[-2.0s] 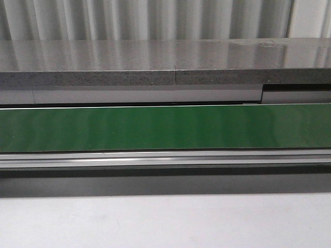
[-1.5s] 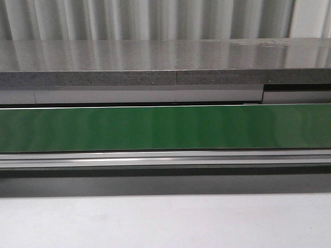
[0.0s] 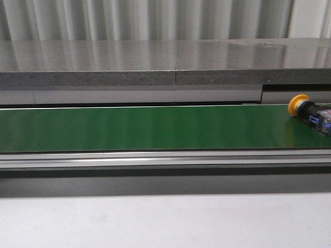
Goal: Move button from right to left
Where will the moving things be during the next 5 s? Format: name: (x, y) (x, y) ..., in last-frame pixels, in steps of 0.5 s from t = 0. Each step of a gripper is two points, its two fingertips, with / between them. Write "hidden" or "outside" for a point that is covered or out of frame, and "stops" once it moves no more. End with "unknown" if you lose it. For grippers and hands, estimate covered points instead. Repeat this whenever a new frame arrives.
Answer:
yellow push button switch: (317, 115) (299, 115) (281, 116) (262, 116) (244, 116) (227, 117) (208, 117) (190, 117) (172, 118) (167, 108) (119, 76)
robot's left gripper: outside outside outside outside outside outside (84, 86)/(120, 77) (155, 117)/(191, 106) (166, 138)/(202, 127) (165, 134)/(186, 129) (124, 87)/(144, 86)

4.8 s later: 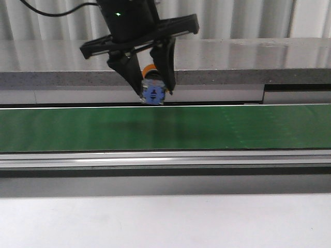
yellow push button switch: (154, 85) (46, 56) hidden hidden hidden hidden hidden hidden hidden hidden hidden
robot's left gripper: (150, 102)/(171, 99) (51, 65)/(71, 64) outside outside outside outside outside outside outside stops

